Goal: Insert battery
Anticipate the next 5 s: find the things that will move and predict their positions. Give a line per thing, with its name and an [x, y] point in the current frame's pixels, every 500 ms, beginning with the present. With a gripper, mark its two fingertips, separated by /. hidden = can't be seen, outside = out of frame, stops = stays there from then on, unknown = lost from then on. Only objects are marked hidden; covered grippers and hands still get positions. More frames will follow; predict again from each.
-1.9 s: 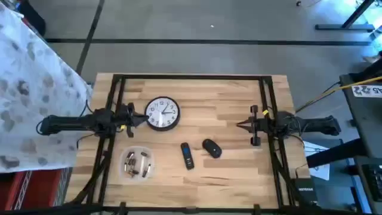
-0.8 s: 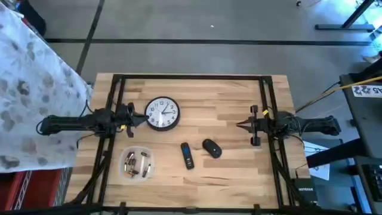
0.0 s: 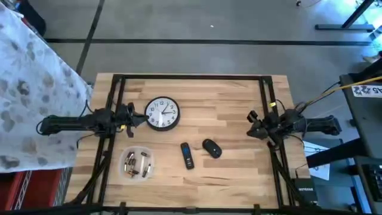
black remote control: [187, 156] [187, 156] [187, 156] [187, 156] [189, 156] [191, 155] [193, 155] [193, 158] [189, 161] [183, 162] [183, 162]
right gripper: [247, 133]/[247, 134] [236, 132]/[237, 134] [198, 143]/[199, 150] [192, 152]/[196, 159] [192, 154]/[196, 158] [191, 156]/[196, 158] [191, 158]/[196, 157] [191, 161]/[196, 159] [189, 164]/[195, 161] [185, 167]/[191, 163] [184, 166]/[188, 162]

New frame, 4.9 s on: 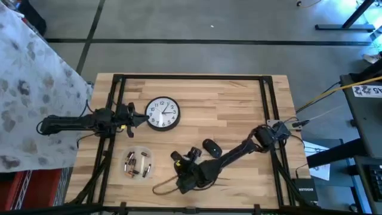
right gripper: [184, 166]/[189, 162] [183, 164]/[186, 162] [184, 165]/[186, 163] [187, 167]/[189, 165] [190, 169]/[192, 167] [191, 171]/[194, 167] [191, 171]/[194, 166] [190, 164]/[194, 159] [188, 148]/[192, 143] [176, 141]/[175, 142] [161, 147]/[154, 158]

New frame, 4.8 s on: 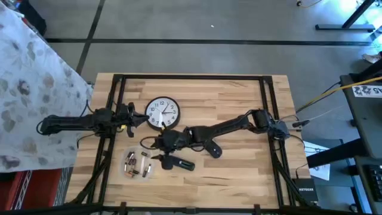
clear plastic container of batteries: [137, 164] [137, 164] [137, 164] [137, 164] [137, 164] [137, 164] [137, 164] [145, 163] [151, 158] [153, 156] [156, 153]
left gripper: [149, 118]/[149, 116] [149, 117]/[149, 116] [149, 117]/[149, 116] [147, 121]/[147, 120] [142, 131]/[142, 130] [138, 144]/[139, 143] [131, 161]/[134, 162] [140, 158]/[142, 158] [145, 154]/[147, 154] [147, 152]/[149, 152] [148, 151]/[150, 151]
right gripper: [161, 147]/[152, 158] [162, 148]/[156, 158] [163, 150]/[161, 158] [162, 150]/[163, 157] [162, 150]/[163, 157] [167, 153]/[169, 159] [177, 158]/[181, 161] [177, 159]/[181, 163] [165, 153]/[168, 160] [160, 150]/[161, 157] [158, 150]/[159, 158]

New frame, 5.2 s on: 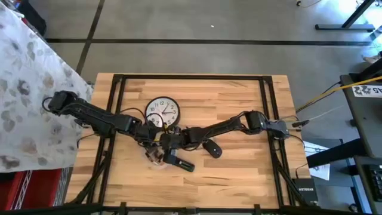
clear plastic container of batteries: [158, 152] [158, 150] [159, 148] [160, 145] [161, 143] stops
left gripper: [149, 150]/[151, 150] [149, 148]/[151, 147] [149, 145]/[151, 144] [149, 143]/[150, 142] [149, 141]/[151, 140] [149, 141]/[151, 140] [150, 140]/[152, 139] stops
right gripper: [156, 150]/[158, 159] [158, 148]/[160, 157] [159, 146]/[161, 154] [161, 145]/[162, 152] [162, 142]/[164, 149] [162, 142]/[165, 151] [162, 142]/[165, 151] [161, 140]/[163, 148] [157, 139]/[160, 150] [155, 139]/[159, 148] [154, 139]/[158, 146]

